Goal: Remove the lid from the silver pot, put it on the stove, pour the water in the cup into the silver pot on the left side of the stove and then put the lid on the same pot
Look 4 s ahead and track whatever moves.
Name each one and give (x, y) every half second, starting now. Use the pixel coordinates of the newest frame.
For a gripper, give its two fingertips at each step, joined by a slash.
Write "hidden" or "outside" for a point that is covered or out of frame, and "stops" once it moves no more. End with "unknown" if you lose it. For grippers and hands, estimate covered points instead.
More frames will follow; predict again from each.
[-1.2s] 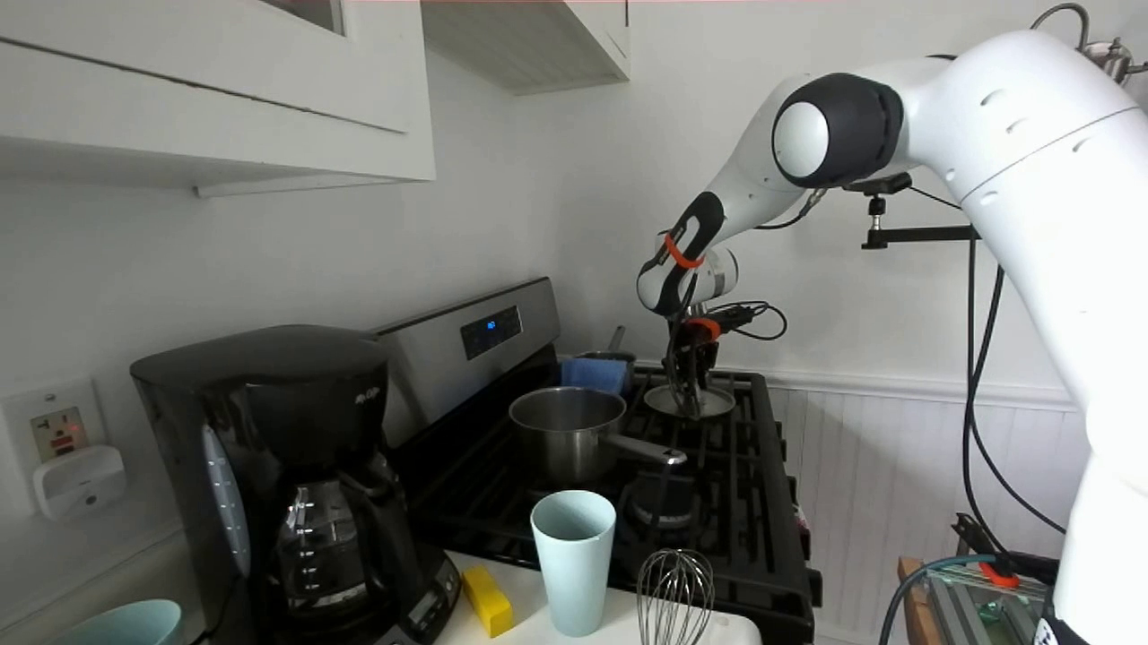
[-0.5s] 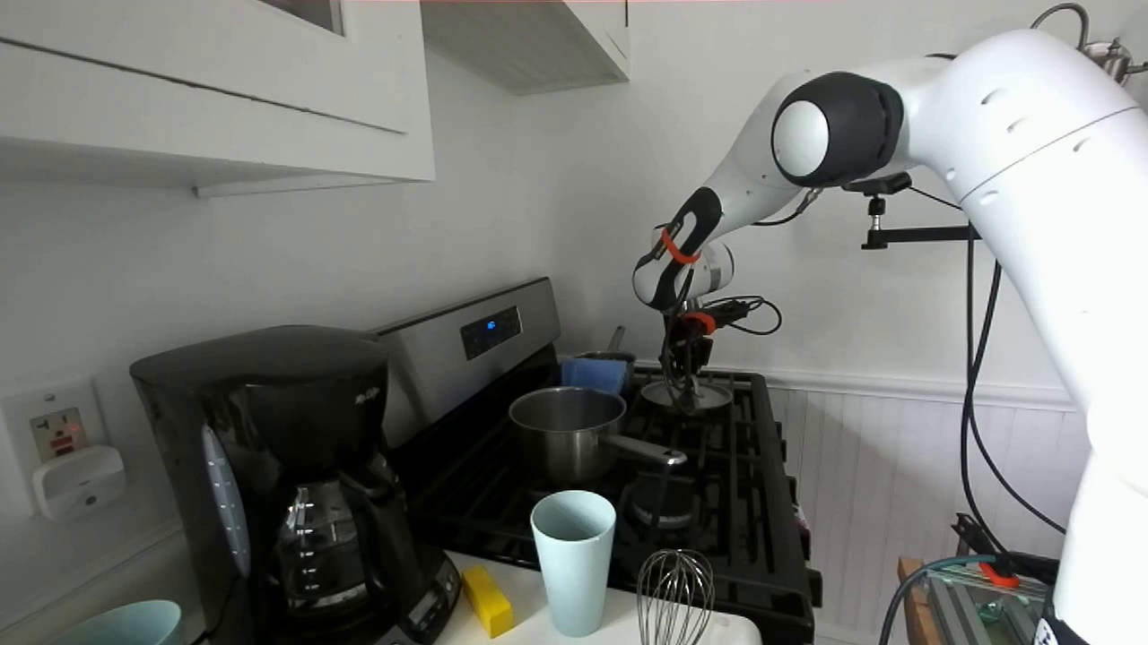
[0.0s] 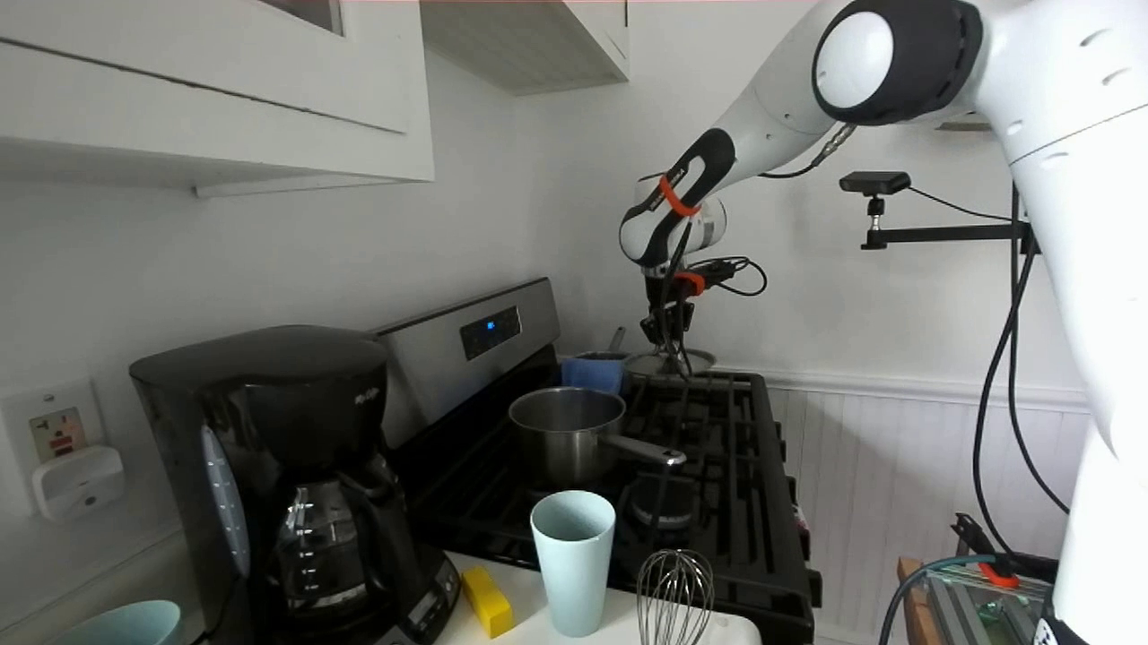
silver pot lid: (669, 362) (640, 366) (611, 369) (587, 382) (567, 401) stops
gripper: (674, 353)/(671, 355) (654, 337)/(652, 339) (623, 352)/(622, 355) (587, 367)/(586, 370) (573, 387)/(572, 390) (568, 391)/(567, 393) (568, 384)/(564, 394) (596, 340)/(581, 357) (644, 293)/(625, 301)

